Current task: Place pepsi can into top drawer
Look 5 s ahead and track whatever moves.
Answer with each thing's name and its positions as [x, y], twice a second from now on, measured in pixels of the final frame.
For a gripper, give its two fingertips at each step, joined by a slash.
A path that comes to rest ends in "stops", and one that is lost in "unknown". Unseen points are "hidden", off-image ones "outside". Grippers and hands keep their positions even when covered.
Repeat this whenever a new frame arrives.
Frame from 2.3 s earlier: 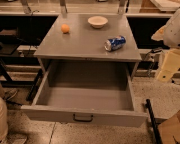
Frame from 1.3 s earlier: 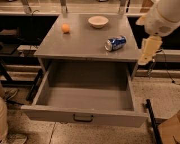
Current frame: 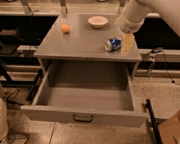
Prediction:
blue pepsi can: [115, 43] [115, 43] [115, 43] [115, 43] [113, 43] [111, 43] [109, 42] [106, 44] [106, 44] [110, 43] [113, 42]
robot gripper with yellow fingers: [124, 55]/[115, 23] [127, 54]/[117, 25] [127, 53]/[115, 27] [123, 51]/[111, 29] [117, 49]/[109, 34] [112, 47]/[107, 37] [110, 46]/[105, 37] [107, 50]/[102, 39] [107, 50]/[101, 39] [110, 49]/[104, 37] [113, 49]/[107, 37]

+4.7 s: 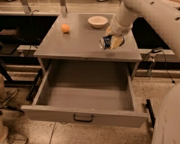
blue pepsi can: [112, 42] [112, 45] [110, 53] [109, 60] [107, 64] [100, 73] [92, 82] [87, 87] [84, 87] [82, 87] [80, 87]
robot gripper with yellow fingers: [112, 49]/[106, 37] [112, 52]/[106, 39] [111, 60]/[104, 47] [109, 67]/[102, 54] [107, 72]/[100, 58] [100, 80]/[94, 67] [91, 89]/[87, 76] [86, 93]/[84, 81] [82, 94]/[81, 82] [79, 93]/[79, 82] [77, 94]/[77, 82]

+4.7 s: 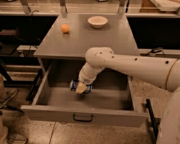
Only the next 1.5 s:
blue pepsi can: [81, 87] [79, 87] [77, 88] [75, 89]
robot gripper with yellow fingers: [78, 93]/[78, 82] [76, 94]/[77, 82] [79, 98]/[80, 84] [85, 104]/[86, 86]

